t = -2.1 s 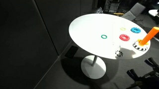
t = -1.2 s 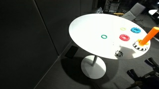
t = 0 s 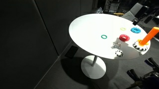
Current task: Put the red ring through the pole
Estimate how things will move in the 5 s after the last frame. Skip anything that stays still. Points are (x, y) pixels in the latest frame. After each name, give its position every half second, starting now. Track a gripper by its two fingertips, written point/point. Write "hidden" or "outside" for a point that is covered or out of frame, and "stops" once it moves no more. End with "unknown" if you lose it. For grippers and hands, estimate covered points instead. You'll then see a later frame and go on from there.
gripper: (145, 23)/(134, 25) (144, 24)/(134, 25) (146, 23)/(135, 23) (154, 21)/(142, 20) (155, 21)/(143, 20) (149, 27)/(138, 26) (143, 28)/(133, 27) (139, 32)/(130, 31) (139, 33)/(130, 33) (138, 34)/(129, 34) (136, 34)/(128, 34)

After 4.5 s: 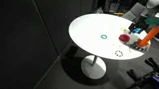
red ring: (124, 38) (124, 38) (124, 38) (124, 38) (124, 38) (124, 38) (125, 38) (125, 36) (127, 31) (134, 26) (142, 24)
gripper: (138, 34)/(129, 34) (136, 34)/(128, 34) (135, 35)/(127, 35) (135, 36)/(127, 36) (135, 36)/(126, 36) (134, 36)/(126, 36) (132, 37)/(126, 37) (130, 36)/(127, 36) (131, 30)/(128, 30) (138, 26)/(135, 26) (147, 23)/(144, 23)

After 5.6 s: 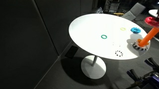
red ring: (153, 22) (158, 22) (158, 24) (158, 26) (158, 26) (158, 26) (158, 27) (157, 28) (156, 29) stops
gripper: outside/(156, 21) outside outside outside outside outside outside outside outside outside/(157, 28) outside/(157, 27)

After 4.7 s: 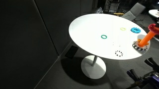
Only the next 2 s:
red ring: (156, 29) (156, 29) (156, 29) (147, 38) (143, 44)
gripper: outside/(157, 27) outside/(158, 26) outside/(158, 25) outside/(155, 26) outside/(154, 28)

